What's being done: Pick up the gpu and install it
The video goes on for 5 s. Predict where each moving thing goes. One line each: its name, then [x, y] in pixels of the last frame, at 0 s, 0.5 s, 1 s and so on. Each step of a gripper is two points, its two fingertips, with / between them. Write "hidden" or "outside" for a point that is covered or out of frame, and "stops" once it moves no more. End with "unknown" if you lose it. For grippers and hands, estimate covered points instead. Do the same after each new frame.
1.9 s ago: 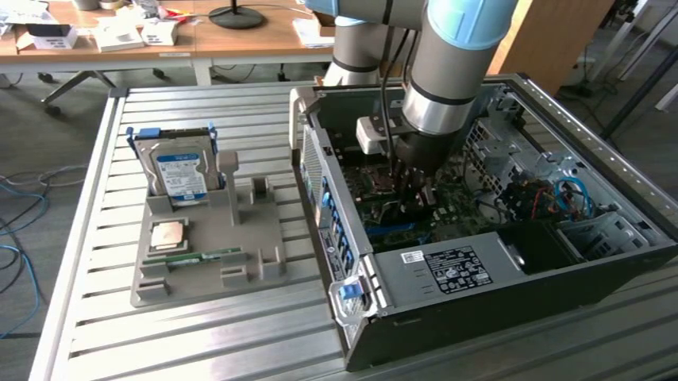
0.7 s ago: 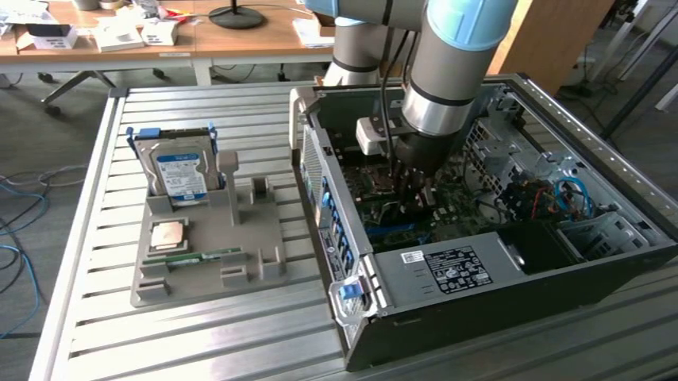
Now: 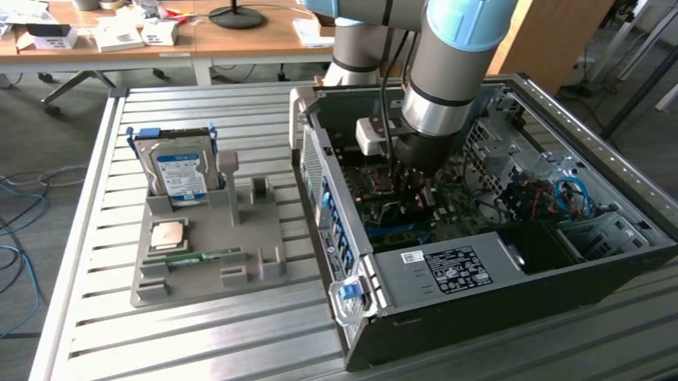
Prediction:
gripper: [396, 206]/[400, 215] [396, 204]/[401, 216] [397, 200]/[402, 211] [399, 193]/[405, 205] [402, 186]/[407, 198] [403, 181]/[409, 193] [405, 177]/[410, 189] [406, 174]/[412, 186] [407, 170]/[413, 182] [408, 166]/[415, 178] [410, 162]/[416, 174]

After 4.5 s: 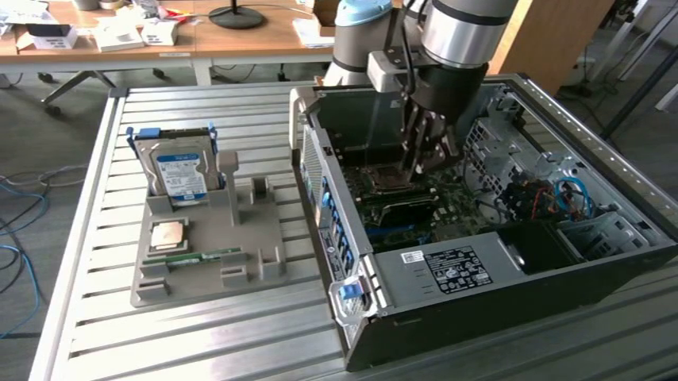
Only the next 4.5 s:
gripper: [408, 166]/[415, 178] [410, 162]/[416, 174] [411, 158]/[417, 170] [411, 157]/[418, 169] [412, 156]/[418, 168] [412, 156]/[418, 168] [412, 156]/[418, 168] [412, 156]/[418, 167] [414, 160]/[416, 163] [415, 161]/[415, 162]

